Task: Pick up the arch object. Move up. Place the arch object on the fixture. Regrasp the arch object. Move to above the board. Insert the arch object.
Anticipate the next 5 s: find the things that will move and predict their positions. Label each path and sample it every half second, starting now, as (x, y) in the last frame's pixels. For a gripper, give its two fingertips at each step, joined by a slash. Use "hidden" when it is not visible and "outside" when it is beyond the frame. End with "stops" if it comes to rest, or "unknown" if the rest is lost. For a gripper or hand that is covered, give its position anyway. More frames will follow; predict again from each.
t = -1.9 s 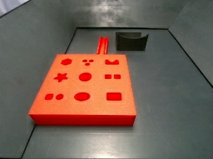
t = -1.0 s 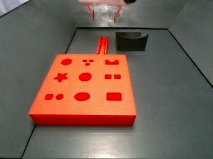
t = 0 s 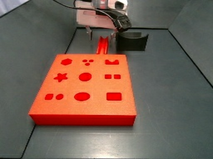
red arch peg: (103, 47) (103, 47) (100, 47) (98, 46) (98, 44) (99, 40) (99, 32) (98, 17) (100, 4) (113, 4) (125, 4)
gripper: (111, 43)/(93, 40) (109, 44)/(91, 42) (109, 45)/(91, 43) (104, 45)/(96, 44) (106, 43)/(98, 43) (106, 38)/(98, 37) (107, 29)/(98, 28) (107, 14)/(98, 13) (108, 2)/(98, 2) (120, 1)/(109, 1) (130, 1)/(119, 1)

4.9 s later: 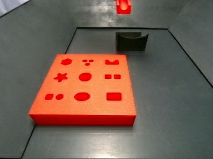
red arch peg: (123, 4) (131, 3) (135, 2) (134, 0) (133, 7) (133, 22) (132, 35) stops
gripper: (128, 1)/(117, 1) (136, 0)/(125, 1) (139, 2)/(129, 2) (138, 2)/(129, 2) (137, 12)/(127, 12) (135, 29)/(126, 29) (135, 39)/(127, 39) (141, 39)/(122, 38) (144, 24)/(124, 24) (147, 15)/(126, 14) outside

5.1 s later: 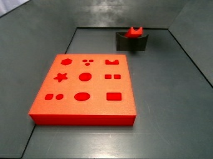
red arch peg: (132, 36) (132, 36) (132, 36) (132, 36) (132, 36) (132, 36) (132, 36) (133, 32) (135, 21) (137, 10) (134, 2)
gripper: outside outside outside outside outside outside (149, 8)/(126, 7) (146, 26)/(124, 25) (139, 34)/(130, 34) (143, 11)/(134, 11) outside

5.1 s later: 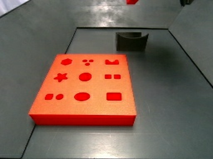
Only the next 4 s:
red arch peg: (133, 0) (129, 1) (118, 2) (112, 4) (111, 6) (112, 19) (114, 31) (114, 36) (112, 43)
gripper: outside outside outside outside outside (124, 3)/(107, 3) (124, 21)/(109, 21) (123, 27)/(109, 28) (119, 33)/(105, 33)

